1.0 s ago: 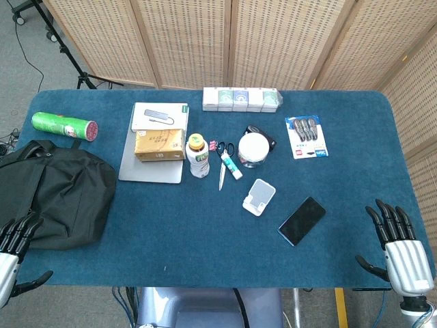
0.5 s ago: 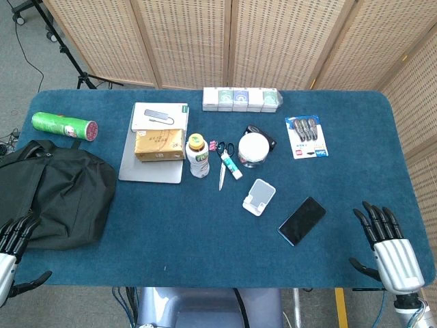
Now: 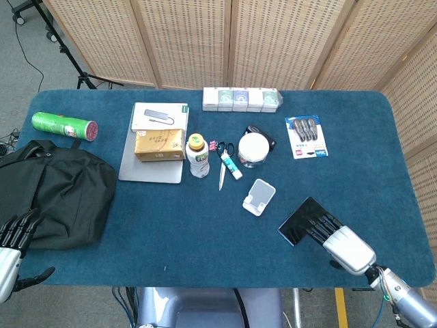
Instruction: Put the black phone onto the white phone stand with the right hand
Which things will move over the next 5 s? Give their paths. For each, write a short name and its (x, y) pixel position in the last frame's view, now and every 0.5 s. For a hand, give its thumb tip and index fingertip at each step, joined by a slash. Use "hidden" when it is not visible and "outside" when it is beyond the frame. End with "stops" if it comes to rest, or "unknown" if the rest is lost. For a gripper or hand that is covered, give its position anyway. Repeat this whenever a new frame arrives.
black phone: (302, 221) (302, 221) (302, 221) (302, 221) (302, 222) (305, 223) (312, 224) (313, 204) (296, 182) (279, 172) (273, 175)
left robot hand: (55, 268)/(44, 217) (59, 263)/(51, 211) (62, 257)/(54, 206) (63, 254)/(56, 204) (65, 254)/(57, 204) (67, 256)/(60, 205) (69, 256)/(62, 206) (66, 256)/(59, 206) (63, 259)/(55, 207) stops
right robot hand: (330, 262)/(299, 225) (328, 251)/(290, 221) (328, 242)/(291, 214) (323, 240)/(287, 213) (318, 236)/(288, 214) (318, 235)/(290, 214) (323, 232)/(299, 212) (325, 212)/(300, 191) (309, 197)/(280, 175) (293, 187)/(259, 170) (290, 185)/(252, 174)

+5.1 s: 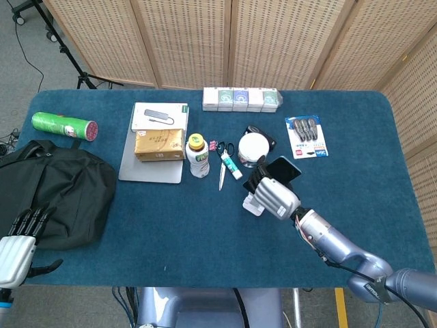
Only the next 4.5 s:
black phone: (272, 176) (268, 180) (267, 187) (264, 193) (265, 190) stops
right robot hand: (290, 185)/(251, 175) (284, 185)/(247, 178) (283, 190)/(245, 184) (281, 195)/(243, 188) (281, 191)/(243, 185) (281, 191)/(238, 184) (282, 190)/(231, 183) (283, 191)/(231, 182) (289, 186)/(249, 165) (323, 195)/(308, 157)

